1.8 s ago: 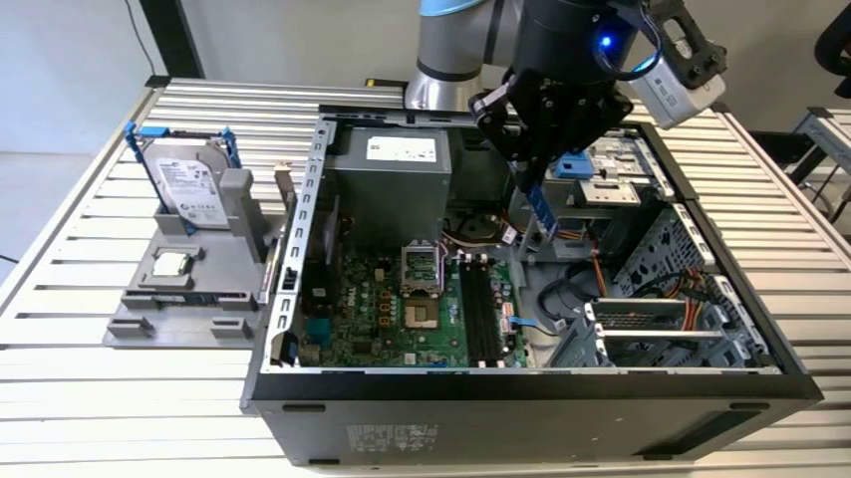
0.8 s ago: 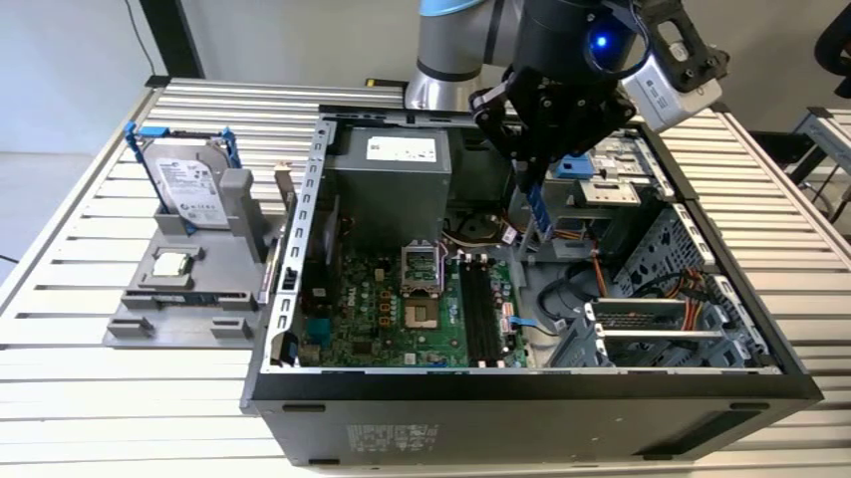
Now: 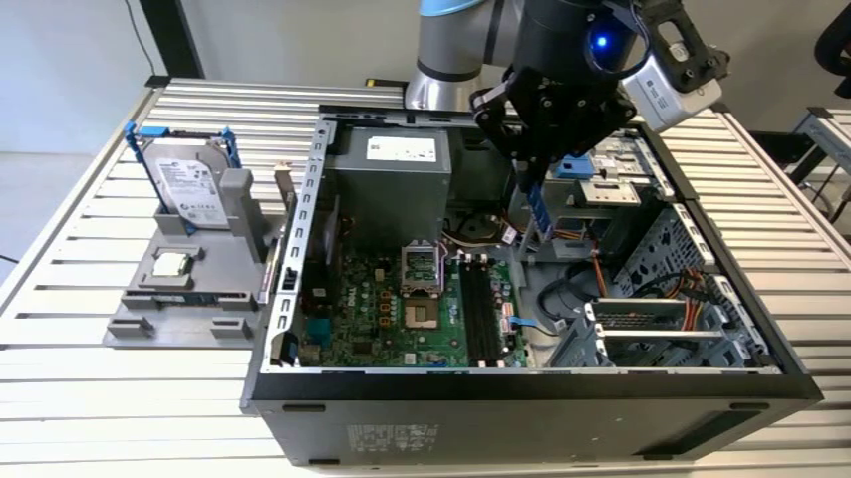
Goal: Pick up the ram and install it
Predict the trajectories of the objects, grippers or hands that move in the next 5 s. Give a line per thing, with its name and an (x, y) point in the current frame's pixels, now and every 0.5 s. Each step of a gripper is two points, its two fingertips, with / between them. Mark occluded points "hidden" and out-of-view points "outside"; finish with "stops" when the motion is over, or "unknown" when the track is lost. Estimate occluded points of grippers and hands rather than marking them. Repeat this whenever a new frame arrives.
RAM stick: (524, 182) (525, 185) (526, 188) (526, 191) (525, 195) (524, 199) (523, 203) (522, 208) (521, 213) (519, 218) (518, 224)
gripper: (529, 185)/(529, 185) (531, 187)/(531, 187) (531, 190)/(531, 190) (530, 193)/(530, 193) (529, 196)/(529, 196) (528, 200)/(528, 200) (527, 205)/(527, 205) (527, 210)/(527, 210) (527, 216)/(527, 216) (526, 221)/(526, 221) (524, 227)/(524, 227)

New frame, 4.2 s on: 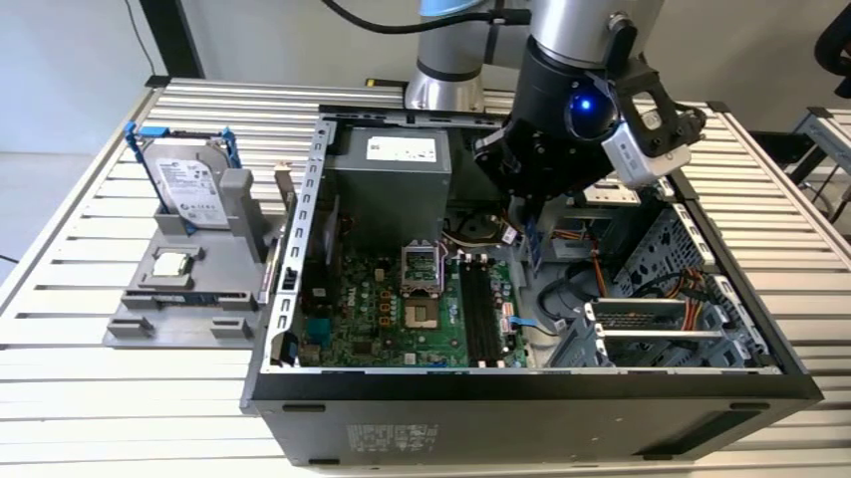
RAM stick: (520, 215) (519, 221) (517, 226) (516, 232) (514, 237) (513, 242) (512, 247) (510, 252) (509, 258) (508, 263) (507, 269)
gripper: (527, 218)/(527, 218) (525, 224)/(525, 224) (524, 230)/(524, 230) (522, 235)/(522, 235) (520, 241)/(520, 241) (518, 247)/(518, 247) (516, 249)/(516, 249) (514, 253)/(514, 253) (513, 259)/(513, 259) (513, 265)/(513, 265) (513, 271)/(513, 271)

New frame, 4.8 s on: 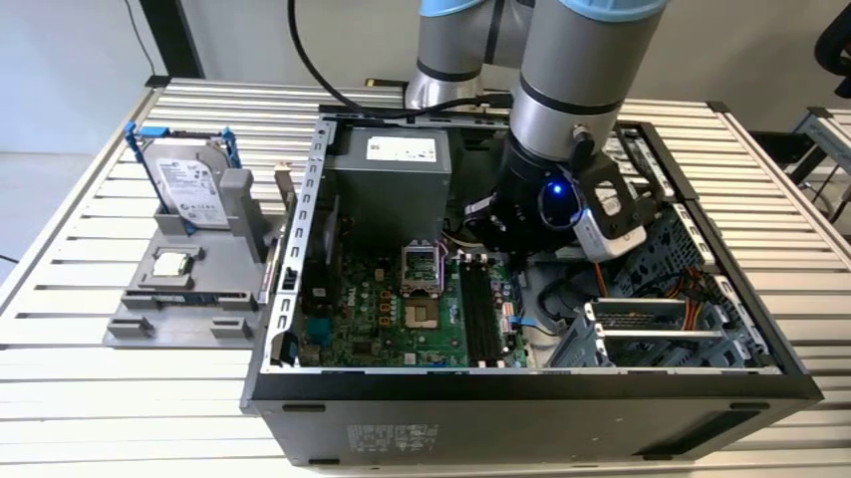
RAM stick: (508, 267) (507, 271) (506, 276) (504, 280) (503, 285) (502, 290) (501, 295) (500, 300) (499, 306) stops
gripper: (513, 268)/(513, 268) (512, 274)/(512, 274) (511, 279)/(511, 279) (509, 283)/(509, 283) (507, 286)/(507, 286) (503, 288)/(503, 288) (501, 292)/(501, 292) (500, 297)/(500, 297) stops

